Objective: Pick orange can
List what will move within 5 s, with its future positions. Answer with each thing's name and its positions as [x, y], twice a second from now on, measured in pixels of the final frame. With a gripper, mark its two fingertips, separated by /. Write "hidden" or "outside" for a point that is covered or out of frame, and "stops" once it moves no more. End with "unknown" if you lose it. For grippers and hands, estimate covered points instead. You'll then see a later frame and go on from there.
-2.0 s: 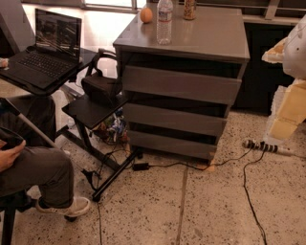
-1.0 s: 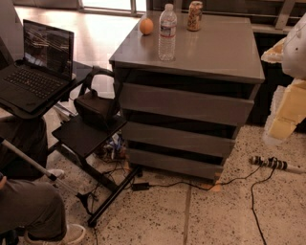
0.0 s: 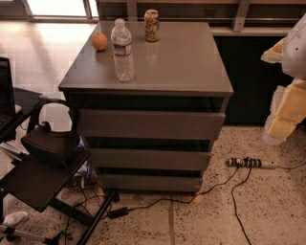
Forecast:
orange soda can: [152, 26] [152, 33] [155, 39] [157, 46] [156, 54] [156, 59] stops
robot gripper: [269, 140]/[263, 57] [269, 140]/[263, 57] [269, 140]/[263, 57] [269, 140]/[262, 57] [269, 140]/[262, 57] [269, 140]/[263, 57] [261, 128]/[257, 49] [230, 96]/[239, 28] [207, 78]/[223, 18] [193, 70]/[212, 16] [191, 68]/[209, 16]

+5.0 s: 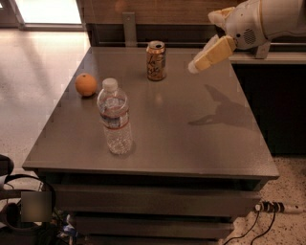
robot gripper: [191, 68]/[209, 16] [186, 65]/[205, 21] [180, 62]/[200, 26] [172, 60]/[195, 27] [164, 59]/[187, 25] [153, 62]/[176, 29] [149, 67]/[171, 36] [147, 68]/[166, 42] [145, 62]/[158, 47] stops

